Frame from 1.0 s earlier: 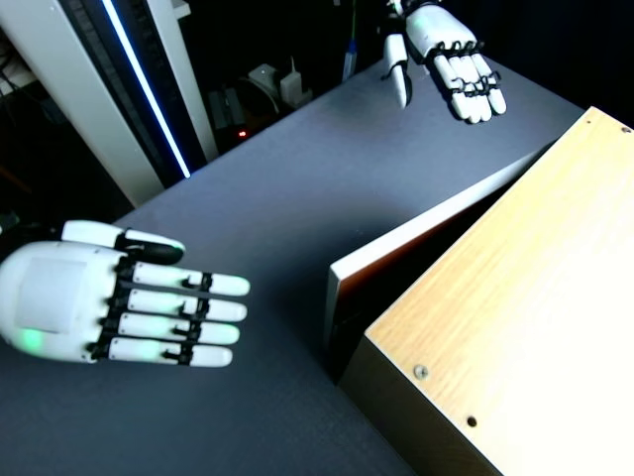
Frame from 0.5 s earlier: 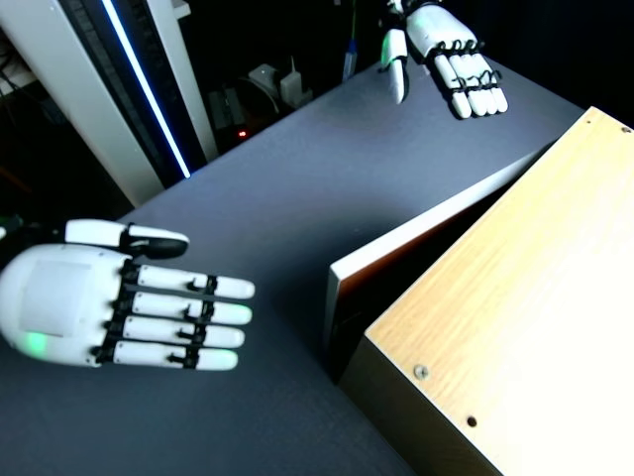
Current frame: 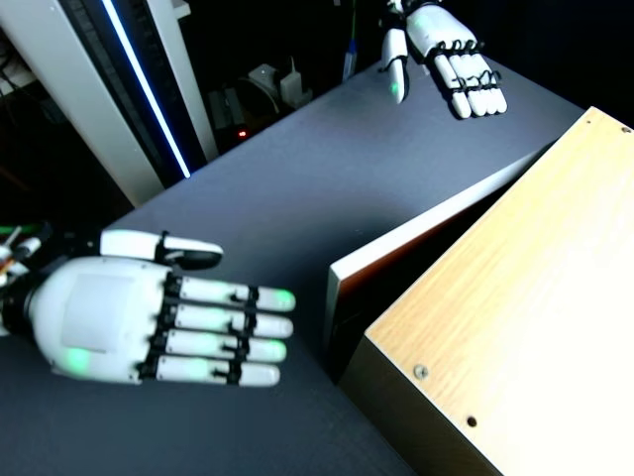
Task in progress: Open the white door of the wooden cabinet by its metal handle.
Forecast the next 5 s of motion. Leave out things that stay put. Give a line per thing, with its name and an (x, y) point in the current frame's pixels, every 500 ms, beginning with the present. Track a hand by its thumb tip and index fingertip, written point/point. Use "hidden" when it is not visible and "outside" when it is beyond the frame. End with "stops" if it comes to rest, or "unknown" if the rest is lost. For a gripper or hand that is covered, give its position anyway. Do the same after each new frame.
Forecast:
white cabinet door with brown inner face: (417, 247) (417, 247) (413, 237) (408, 227) (404, 217) (403, 201) (401, 186) (405, 170) (413, 154) (421, 144) (429, 138)
left robot hand: (221, 254)/(294, 300) (245, 272)/(319, 330) (252, 259)/(329, 311) (259, 247)/(338, 291) (266, 234)/(348, 272) (255, 203)/(338, 229) (245, 171)/(328, 186) (252, 145)/(330, 150) (272, 121)/(339, 118) (287, 101)/(347, 91) (300, 83)/(355, 68)

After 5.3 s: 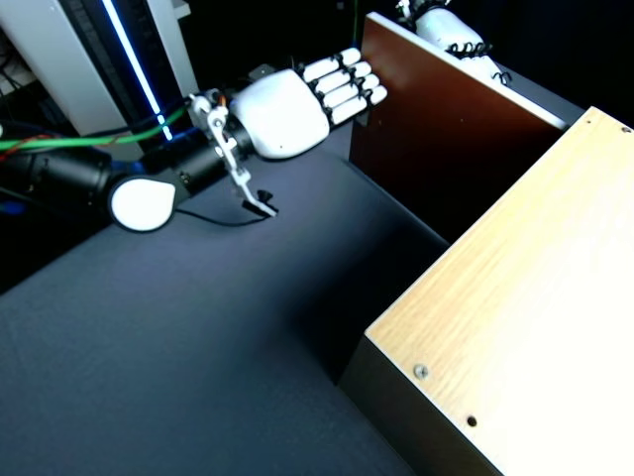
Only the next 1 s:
left robot hand: (308, 72)/(360, 55) (293, 105)/(360, 95) (247, 159)/(325, 172)
right robot hand: (408, 103)/(475, 111) (406, 101)/(473, 108) (404, 87)/(475, 98)

